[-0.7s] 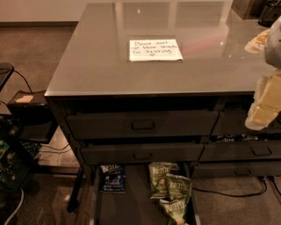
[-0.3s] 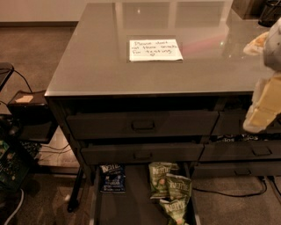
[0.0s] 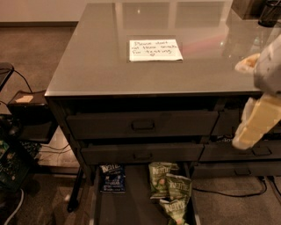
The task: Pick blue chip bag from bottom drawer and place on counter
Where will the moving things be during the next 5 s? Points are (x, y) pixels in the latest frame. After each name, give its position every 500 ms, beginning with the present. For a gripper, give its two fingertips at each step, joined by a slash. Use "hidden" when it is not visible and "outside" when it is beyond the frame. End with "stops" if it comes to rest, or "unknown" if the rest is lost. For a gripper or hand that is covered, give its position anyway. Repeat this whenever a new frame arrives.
robot gripper: (236, 69)/(236, 146) (214, 104)/(209, 174) (197, 130)/(187, 192) (186, 144)/(175, 200) (179, 152)/(168, 206) (166, 161)/(155, 214) (153, 163)/(142, 213) (147, 163)/(136, 212) (145, 165)/(135, 211) (137, 167)/(129, 210) (134, 170)/(126, 210)

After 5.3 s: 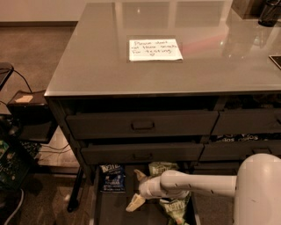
robot gripper: (135, 171)/(127, 210) (135, 171)/(127, 208) (131, 170)/(123, 206) (125, 169)/(116, 204) (121, 167)/(111, 201) (120, 166)/(109, 199) (121, 166)/(109, 198) (122, 166)/(109, 197) (124, 166)/(111, 196) (122, 169)/(112, 190) (120, 174)/(114, 187)

